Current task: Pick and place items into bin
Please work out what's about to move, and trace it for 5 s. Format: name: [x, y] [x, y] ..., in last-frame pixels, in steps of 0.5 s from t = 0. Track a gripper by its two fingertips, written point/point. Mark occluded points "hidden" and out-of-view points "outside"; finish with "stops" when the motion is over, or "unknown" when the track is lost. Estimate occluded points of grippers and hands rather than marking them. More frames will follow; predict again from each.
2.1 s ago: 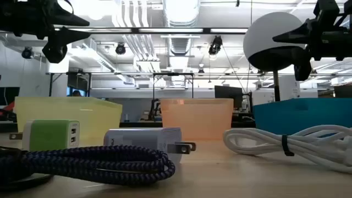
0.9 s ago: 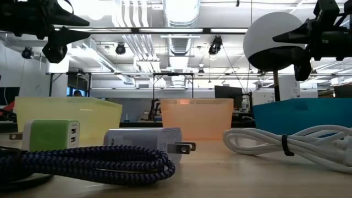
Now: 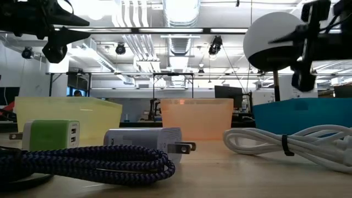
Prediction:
lavender wall charger: [145, 146] [145, 146] [145, 146] [145, 146] [145, 146] [146, 146] [149, 145] [151, 145] [146, 83] [194, 76] [194, 106]
robot's left gripper: [89, 38]/[88, 30] [89, 38]/[88, 30] [90, 35]/[89, 27] [88, 30]/[85, 20] [85, 41]/[82, 32] [80, 50]/[77, 42] stops
robot's right gripper: [267, 45]/[266, 59] outside/[253, 15] [221, 8]/[229, 27] [206, 51]/[212, 66] [159, 60]/[173, 83] [132, 107]/[165, 115] [125, 153]/[157, 146] [133, 156]/[158, 148] [128, 77]/[153, 89] [182, 82]/[199, 84] [154, 72]/[170, 77]

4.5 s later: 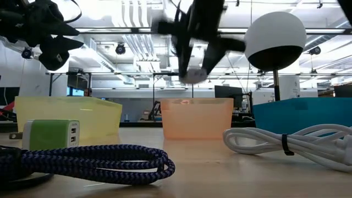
lavender wall charger: [194, 76] [194, 106] [194, 130] stops
green wall charger: [50, 137] [50, 137] [50, 137] [50, 137] [50, 137] [50, 137] [52, 137] [55, 136] [56, 136] [59, 135] [61, 121]
robot's left gripper: [80, 50]/[77, 41] [80, 50]/[77, 41] [77, 48]/[73, 38] [80, 53]/[72, 43] [75, 52]/[67, 43] [51, 87]/[32, 74] [49, 117]/[30, 112] [61, 128]/[45, 126] [53, 149]/[33, 152] [68, 140]/[56, 141] [68, 132]/[56, 133]
robot's right gripper: [182, 82]/[199, 84] [154, 72]/[170, 77] [110, 56]/[122, 67] [160, 53]/[167, 63] [272, 73]/[235, 74] [300, 102]/[260, 96] [285, 112]/[252, 104] [275, 114]/[247, 105] [270, 114]/[244, 105] [270, 114]/[244, 105] [263, 110]/[242, 103]

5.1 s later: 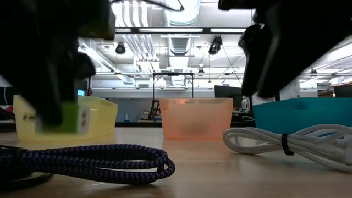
green wall charger: [61, 118] [118, 106] [175, 93] [191, 113] [187, 129] stops
purple braided cable: [83, 164] [83, 164] [83, 164] [83, 164] [83, 164] [83, 164] [83, 164] [83, 164] [83, 164] [88, 164] [94, 164]
black coiled cable: [17, 169] [17, 169] [17, 169] [17, 169] [17, 169] [17, 169] [17, 169] [17, 169] [17, 169] [31, 168] [46, 166]
white and green Acer box: hidden hidden hidden hidden hidden hidden hidden hidden [1, 139] [5, 141] [9, 142]
robot's left gripper: [69, 122]/[58, 121] [173, 50]/[177, 38] [190, 76]/[197, 69] [184, 95]/[192, 89] [172, 62]/[174, 51] [14, 46]/[9, 27] outside outside outside outside outside
robot's right gripper: [256, 99]/[243, 97] [275, 56]/[286, 60] [302, 50]/[311, 56] [303, 56]/[310, 59] [299, 53]/[299, 59] [261, 41]/[260, 58] [167, 49]/[184, 81] [124, 54]/[147, 81] [126, 60]/[148, 83] [121, 125]/[146, 140] [42, 93]/[83, 119]

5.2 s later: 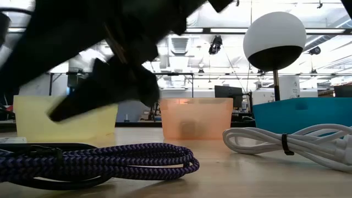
black coiled cable: [52, 165] [52, 165] [52, 165] [55, 165] [60, 164] stops
white and green Acer box: [11, 143] [16, 143] [21, 143] [30, 123] [41, 98] [40, 119] [37, 139] [39, 139] [36, 140] [35, 140] [41, 134]
robot's left gripper: outside outside outside outside outside [46, 42]/[45, 40] outside outside outside outside outside
robot's right gripper: outside/[47, 118] [15, 123]/[53, 123] [36, 159]/[65, 148] [42, 160]/[72, 151] [57, 147]/[83, 141] [48, 124]/[76, 124] [56, 114]/[88, 119] [41, 96]/[63, 106] [56, 111]/[70, 116] [36, 123]/[51, 127] [34, 148]/[50, 150]

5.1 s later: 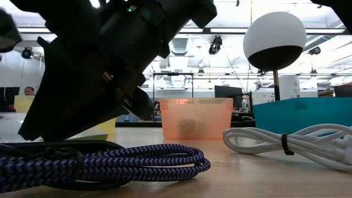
white and green Acer box: [43, 132] [36, 107] [40, 100] [43, 98] [45, 97] [48, 99] [53, 105] [57, 112] [76, 80] [199, 48] [275, 49]
robot's left gripper: outside/[0, 132] [10, 103]/[10, 102] [26, 100]/[26, 99] [38, 102]/[38, 102] [38, 102]/[39, 102] [34, 101]/[35, 101] [17, 74]/[17, 73] outside outside outside [2, 67]/[2, 66]
robot's right gripper: [30, 155]/[47, 157] [37, 170]/[55, 170] [67, 112]/[80, 112] [82, 101]/[94, 97] [88, 84]/[94, 76] [89, 84]/[86, 72] [75, 86]/[64, 73] [90, 112]/[77, 100] [89, 84]/[88, 83] [198, 39]/[199, 41] [273, 27]/[277, 28]

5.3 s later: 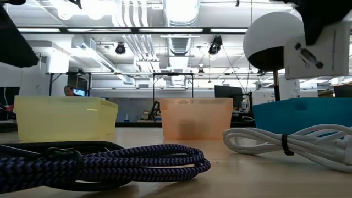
purple braided cable: [102, 166] [102, 166] [102, 166] [102, 166] [102, 166] [102, 166] [102, 166] [102, 166] [102, 166] [96, 166] [69, 168]
black coiled cable: [62, 164] [62, 164] [62, 164] [62, 164] [62, 164] [62, 164] [62, 164] [62, 164] [62, 164] [56, 163] [32, 161]
white and green Acer box: [317, 51] [303, 92] [301, 106] [298, 109] hidden hidden hidden hidden hidden hidden hidden
white bundled cable: [291, 146] [291, 146] [291, 146] [291, 146] [291, 146] [291, 146] [291, 146] [291, 146] [290, 146] [259, 144] [157, 134]
flat white cardboard box: hidden hidden hidden hidden hidden hidden hidden hidden hidden [312, 155] [231, 158]
robot's left gripper: [26, 63]/[26, 62] [38, 40]/[38, 39] [40, 33]/[40, 32] [40, 33]/[40, 32] [40, 33]/[40, 32] [39, 33]/[40, 31] [32, 29]/[32, 27] [28, 22]/[28, 21] [66, 1]/outside [55, 2]/outside [52, 51]/[53, 50]
robot's right gripper: [310, 47]/[315, 47] [296, 91]/[301, 92] [295, 96]/[300, 98] [298, 98]/[315, 101] outside outside outside outside outside outside [205, 76]/[219, 100]

